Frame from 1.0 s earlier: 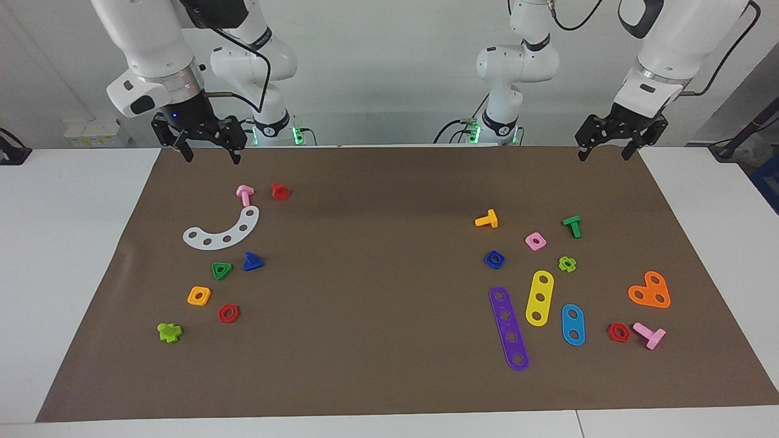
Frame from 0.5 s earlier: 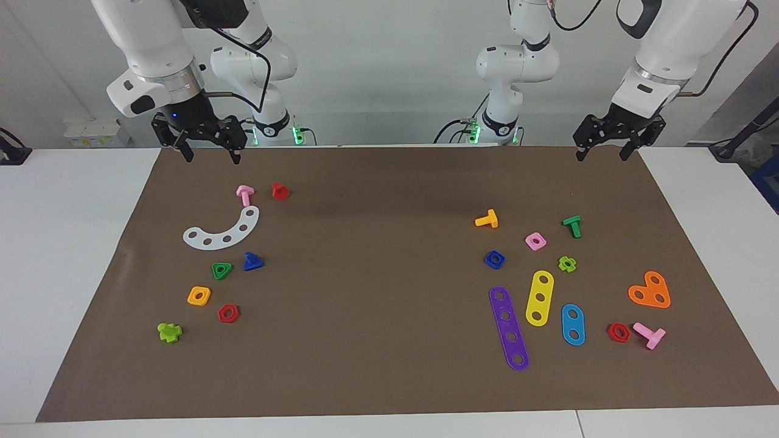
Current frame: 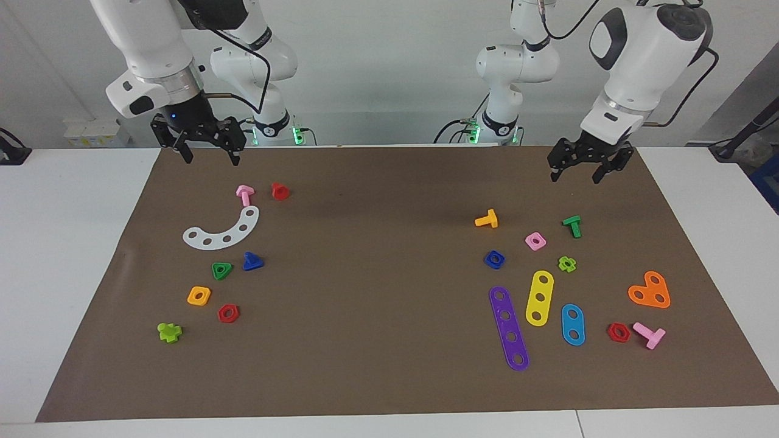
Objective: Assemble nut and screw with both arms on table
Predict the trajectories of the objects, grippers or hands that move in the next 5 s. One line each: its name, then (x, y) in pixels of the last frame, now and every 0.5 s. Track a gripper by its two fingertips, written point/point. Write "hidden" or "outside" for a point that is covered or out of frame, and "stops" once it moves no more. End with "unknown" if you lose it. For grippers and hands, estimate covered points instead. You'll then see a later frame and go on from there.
blue triangle-head screw: (252, 262) (252, 262) (252, 262) (253, 262) (255, 262) (258, 262) (284, 261) (343, 261) (367, 260) stops
blue square nut: (494, 259) (494, 259) (494, 259) (495, 259) (497, 257) (500, 255) (509, 248) (528, 233) (513, 233) (474, 239) (410, 251)
robot's left gripper: (559, 177)/(597, 178) (503, 220)/(539, 224) (492, 235)/(525, 246) (481, 251)/(511, 264) (483, 253)/(508, 265) (488, 257)/(504, 262) (506, 240)/(523, 240) (526, 227)/(544, 224) (504, 232)/(520, 228) (457, 242)/(471, 236) (402, 256)/(415, 248)
robot's right gripper: (191, 160)/(234, 162) (190, 181)/(232, 184) (197, 209)/(234, 211) (222, 256)/(255, 256) (243, 263)/(269, 262) (248, 263)/(266, 262) (268, 262)/(275, 262) (341, 259)/(348, 259) (366, 261)/(374, 262) (325, 249)/(359, 256) (233, 234)/(270, 243)

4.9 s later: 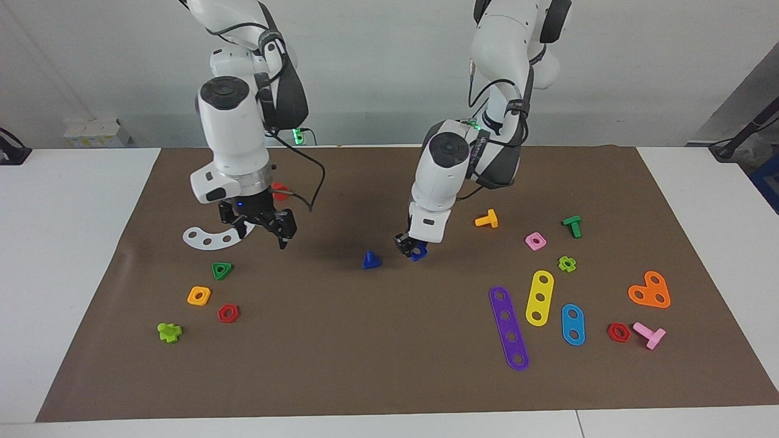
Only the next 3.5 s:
blue square nut: (416, 251) (385, 250) (369, 246) (372, 253) stops
robot's left gripper: (411, 254)/(424, 246) (373, 252)/(387, 244) (359, 248)/(373, 241) (362, 257)/(376, 250) (364, 259)/(378, 252) (379, 261)/(406, 245) (467, 214)/(501, 203) (553, 179)/(590, 176)
robot's right gripper: (247, 237)/(284, 247) (193, 201)/(233, 208) (172, 174)/(217, 178) (179, 178)/(224, 180) (181, 177)/(225, 179) (181, 174)/(225, 176) (180, 164)/(224, 166) (180, 164)/(224, 166)

